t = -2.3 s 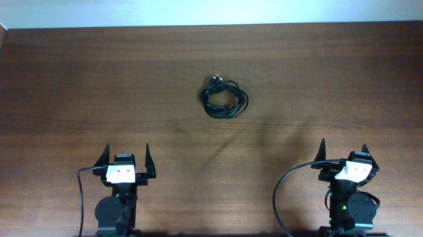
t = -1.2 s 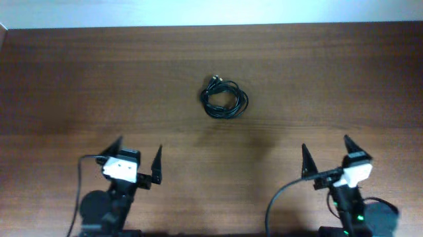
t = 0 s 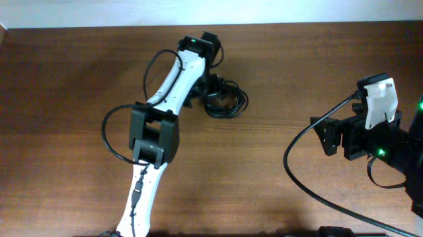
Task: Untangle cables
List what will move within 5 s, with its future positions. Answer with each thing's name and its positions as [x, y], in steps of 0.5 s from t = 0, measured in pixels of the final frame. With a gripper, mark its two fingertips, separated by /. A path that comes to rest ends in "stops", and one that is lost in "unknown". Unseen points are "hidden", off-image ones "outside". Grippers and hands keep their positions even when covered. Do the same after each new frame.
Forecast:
black cable: [224, 97] [224, 105] [222, 100] [223, 59] [251, 33] [294, 27] [327, 30] [314, 66] [302, 102] [305, 101] [309, 100]
black cable: [224, 99] [224, 107] [222, 107] [226, 98] [222, 108] [209, 132] [199, 151] stops
black cable: [223, 99] [223, 107] [221, 106] [228, 94] [222, 104] [204, 129] [190, 149] stops
robot's left gripper: [194, 106]/[222, 99] [207, 107]/[218, 105] [210, 107]/[210, 107] [207, 34]/[207, 34] outside outside outside outside/[212, 6] [148, 27]/[204, 34] [144, 30]/[200, 37] [142, 37]/[198, 45]
robot's right gripper: [312, 120]/[350, 107] [312, 121]/[350, 108] [313, 120]/[349, 108] [305, 114]/[334, 103] [290, 124]/[316, 106] [291, 124]/[317, 106] [326, 129]/[376, 104] [302, 77]/[340, 78] [308, 88]/[338, 96] [293, 97]/[321, 104] [306, 102]/[306, 102]

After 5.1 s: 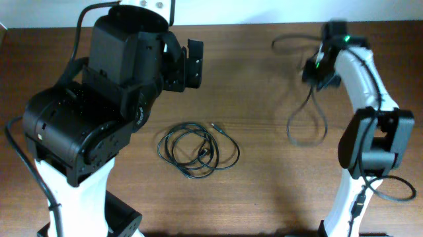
black cable: [309, 100] [334, 89] [359, 77] [383, 66] [388, 60] [393, 54] [392, 52] stops
robot's left gripper: [140, 38]/[196, 45] [133, 46]/[189, 53] [124, 39]/[177, 37] [120, 37]/[173, 35] [137, 32]/[186, 32] [138, 26]/[188, 25] [138, 25]/[188, 24] [138, 28]/[187, 28] [141, 20]/[192, 20] outside [73, 95]/[120, 90]
robot's right gripper: [312, 82]/[312, 82] [405, 36]/[405, 36] [402, 64]/[402, 64] [403, 69]/[403, 69] [399, 76]/[399, 76] [379, 56]/[379, 56] [335, 58]/[335, 58] [358, 63]/[358, 63] [267, 108]/[268, 107] [283, 13]/[309, 3] [245, 129]/[270, 116]

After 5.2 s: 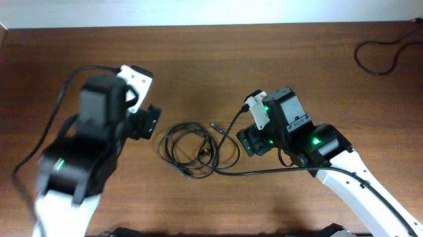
black cable: [199, 151] [199, 151] [199, 151] [198, 151] [209, 125] [238, 104] [257, 114] [268, 106] [285, 104] [273, 123] [180, 112]
black cable: [190, 149] [190, 149] [190, 149] [193, 148] [205, 120] [223, 99] [231, 111] [248, 99] [281, 81] [277, 87] [211, 53]
robot's left gripper: [106, 89]/[148, 106] [115, 136]/[157, 149] [98, 108]/[146, 117] [99, 108]/[147, 118] [101, 108]/[149, 118] [101, 108]/[149, 118] [104, 108]/[151, 119] [104, 108]/[151, 119] [201, 68]/[224, 97] [254, 109]/[255, 113] [101, 89]/[101, 89]
robot's right gripper: [238, 136]/[262, 121] [236, 134]/[262, 116] [215, 157]/[240, 154] [209, 157]/[238, 168] [222, 142]/[222, 142] [233, 59]/[233, 59] [236, 105]/[263, 102] [273, 100]/[273, 100] [290, 49]/[290, 49] [291, 54]/[291, 54] [346, 37]/[346, 37]

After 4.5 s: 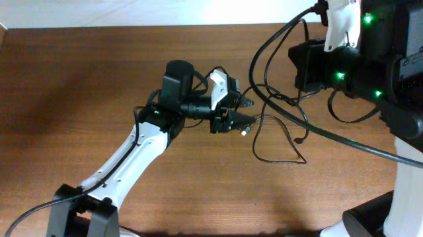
black cable: [279, 124] [186, 113] [148, 129] [183, 119] [217, 109] [217, 109] [217, 109] [221, 101] [260, 40] hidden hidden
black cable: [281, 89] [216, 55] [164, 90] [203, 103] [235, 112] [235, 112] [234, 112] [231, 113] [218, 123] [211, 128] [211, 128]
robot's left gripper: [254, 103]/[256, 120] [120, 89]/[120, 89] [137, 60]/[137, 60] [251, 56]/[263, 83] outside [67, 71]/[115, 71] [111, 64]/[152, 72] [109, 65]/[150, 72] [111, 65]/[151, 72] [111, 65]/[151, 72] [97, 67]/[140, 71]
robot's right gripper: [290, 53]/[290, 53] [316, 43]/[316, 43] [411, 50]/[411, 50] [355, 52]/[373, 52] [335, 9]/outside [282, 93]/[311, 80] [281, 83]/[290, 111] [242, 77]/[242, 77] [278, 5]/[278, 5] outside outside

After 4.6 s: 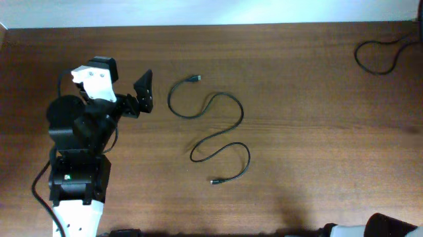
black cable: hidden hidden hidden hidden [407, 113] [398, 109] [394, 107] stops
black cable: [211, 128] [211, 128] [211, 128] [211, 128] [211, 128] [211, 128] [232, 113] [267, 87] [414, 124] [409, 150] [410, 157]
robot's left gripper: [108, 65]/[149, 71] [97, 67]/[139, 71] [96, 64]/[139, 67] [96, 65]/[139, 69] [96, 64]/[139, 68] [96, 64]/[139, 67] [85, 60]/[130, 60] [112, 38]/[151, 44] [186, 32]/[221, 45] [180, 33]/[216, 45] [180, 35]/[215, 47]
robot's right gripper: outside outside outside outside [408, 84]/outside [236, 97]/[262, 89] [211, 171]/[214, 141] [267, 31]/[267, 31] outside outside outside

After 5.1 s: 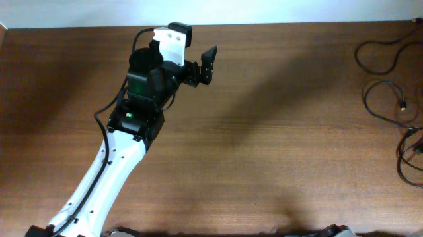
robot's left gripper: [180, 34]/[215, 46] outside outside/[58, 137] outside/[78, 142] [21, 140]/[100, 151] [70, 144]/[124, 149] [119, 144]/[153, 143] [109, 145]/[146, 144] stops
robot's right gripper: outside [326, 36]/outside outside/[356, 235] [288, 155]/[321, 137] [287, 155]/[320, 138] [287, 155]/[319, 138] [287, 155]/[319, 138] [287, 155]/[319, 138] [286, 156]/[318, 139] [306, 142]/[341, 141] [308, 141]/[343, 142]

